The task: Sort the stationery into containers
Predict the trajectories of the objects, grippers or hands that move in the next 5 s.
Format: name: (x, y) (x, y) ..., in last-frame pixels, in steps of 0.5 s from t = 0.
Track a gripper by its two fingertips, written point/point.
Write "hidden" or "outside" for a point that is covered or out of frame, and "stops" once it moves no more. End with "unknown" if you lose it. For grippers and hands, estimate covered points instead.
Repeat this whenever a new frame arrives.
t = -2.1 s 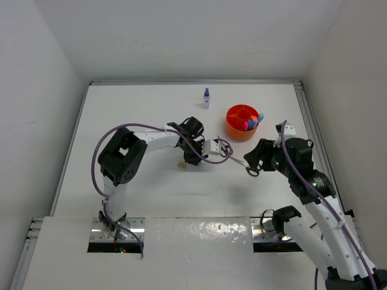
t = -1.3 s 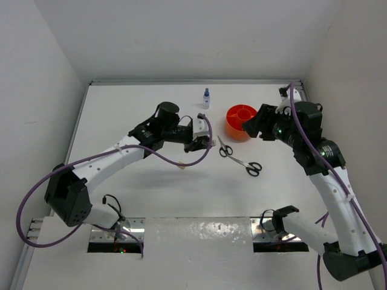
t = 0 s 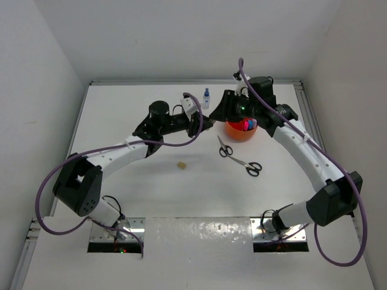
white eraser: (212, 121) (213, 122) (215, 121) (230, 116) hidden hidden hidden hidden hidden hidden hidden
small yellow eraser: (181, 165) (181, 165) (181, 165) (181, 165) (181, 165) (181, 165) (181, 165) hidden hidden hidden (202, 134)
robot's left gripper: (211, 121)/(213, 124) (213, 122)/(214, 124) (210, 111)/(220, 129) (200, 116)/(210, 133) (193, 124)/(204, 140) (177, 137)/(191, 151) (171, 154)/(184, 164) (178, 160)/(185, 165) (178, 162)/(185, 166) (179, 163)/(182, 166) (198, 134)/(201, 139)
robot's right gripper: (211, 116)/(217, 116) (213, 119)/(213, 119) (216, 116)/(217, 116) (231, 111)/(231, 110) (233, 115)/(234, 114) (227, 121)/(238, 115) (224, 113)/(237, 105) (230, 123)/(245, 117) (232, 121)/(247, 115) (233, 120)/(248, 114) (227, 114)/(240, 110)

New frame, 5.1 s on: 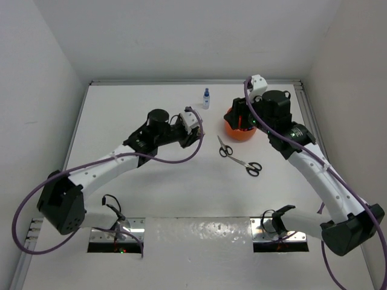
small yellow eraser: (202, 134) (207, 133) (211, 132) (214, 131) hidden hidden hidden hidden hidden hidden hidden
robot's left gripper: (201, 130)/(204, 135) (210, 127)/(212, 133) (210, 128)/(212, 134) (201, 121)/(212, 143) (179, 127)/(195, 143) stops
robot's right gripper: (226, 115)/(237, 111) (209, 126)/(218, 122) (208, 127)/(208, 127) (225, 116)/(226, 116) (232, 118)/(233, 118) (229, 122)/(235, 116) (233, 115)/(233, 115) (236, 124)/(237, 124) (242, 127)/(242, 127) (252, 129)/(253, 129) (255, 126)/(255, 126)

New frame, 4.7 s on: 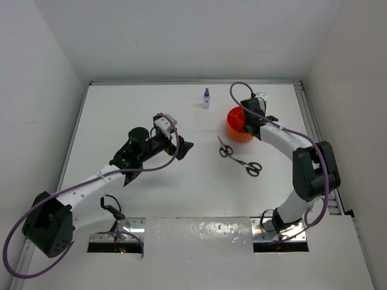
large black-handled scissors: (247, 166) (247, 166) (247, 166) (247, 166) (247, 166) (246, 167) (249, 164) (254, 160) (256, 160) (259, 163) (261, 160)
robot's right gripper: (254, 127)/(254, 127) (255, 123)/(256, 123) (257, 138)/(266, 144) (255, 156)/(255, 164) (254, 162)/(254, 168) (254, 170)/(254, 176) (262, 166)/(262, 168) (261, 153)/(263, 155) (265, 156)/(269, 161) (266, 158)/(268, 160) (273, 149)/(274, 151)

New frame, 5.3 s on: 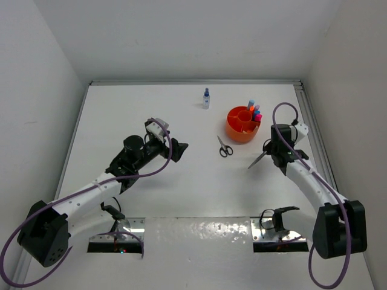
large black-handled scissors: (262, 155) (252, 124) hidden hidden hidden (229, 115) stops
small black-handled scissors: (224, 147) (224, 147) (224, 147) (224, 147) (224, 147) (224, 147) (224, 147) (224, 147) (222, 148) (220, 148) (210, 150)
robot's left gripper: (170, 131)/(188, 144) (170, 132)/(188, 144) (169, 132)/(187, 144) (167, 131)/(185, 143) (167, 132)/(185, 144) (167, 132)/(185, 144) (167, 132)/(185, 144) (167, 132)/(185, 144) (167, 132)/(185, 144) (173, 136)/(184, 153) (190, 152)/(188, 172)
robot's right gripper: (272, 145)/(274, 146) (262, 109)/(265, 111) (248, 94)/(251, 95) (247, 101)/(249, 102) (241, 108)/(247, 110) (233, 107)/(236, 108) (220, 149)/(227, 147) (224, 152)/(229, 150) (227, 153)/(229, 152) (225, 154)/(226, 153) (213, 157)/(213, 157)

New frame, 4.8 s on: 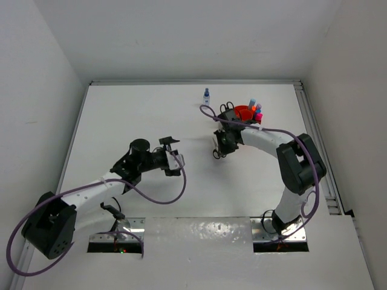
small black-handled scissors: (218, 149) (199, 150) (190, 148) (189, 150) (189, 153) (189, 157) (195, 156) (199, 153) (199, 153) (198, 155) (198, 156)
robot's left gripper: (180, 142)/(185, 163) (192, 160)/(190, 171) (191, 156)/(189, 168) (191, 151)/(190, 162) (191, 153)/(190, 164) (191, 158)/(191, 160) (194, 156)/(195, 158) (200, 152)/(201, 154) (200, 153)/(200, 155) stops
robot's right gripper: (220, 155)/(221, 154) (201, 155)/(202, 155) (192, 153)/(193, 153) (192, 158)/(193, 158) (191, 158)/(192, 158) (192, 159)/(192, 158) (191, 140)/(199, 134) (202, 146)/(206, 138) (201, 148)/(202, 145) (202, 152)/(203, 150) (201, 153)/(201, 153)

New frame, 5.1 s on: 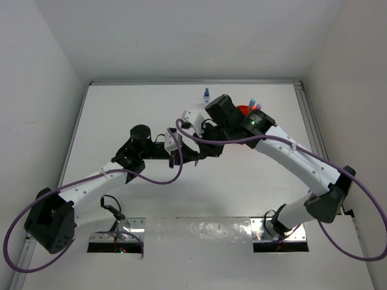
large black-handled scissors: hidden hidden (229, 113) (229, 113) (229, 113) (229, 114) (229, 115) (231, 121) (234, 127) stops
small black-handled scissors: (198, 156) (205, 145) hidden hidden hidden hidden hidden hidden hidden hidden hidden
robot's left gripper: (200, 155)/(200, 158) (197, 139)/(201, 162) (186, 129)/(198, 149) (181, 129)/(194, 148) (180, 129)/(194, 147) (180, 129)/(194, 147) (180, 129)/(194, 147) (180, 129)/(194, 148) (180, 129)/(194, 147) (180, 129)/(194, 147) (191, 130)/(193, 132)
robot's right gripper: (201, 153)/(201, 153) (209, 142)/(209, 142) (242, 109)/(243, 109) (241, 109)/(242, 109) (239, 105)/(240, 105) (238, 111)/(239, 111) (241, 126)/(242, 126) (250, 127)/(251, 127) (253, 126)/(254, 126) (243, 129)/(254, 127) (252, 112)/(253, 112)

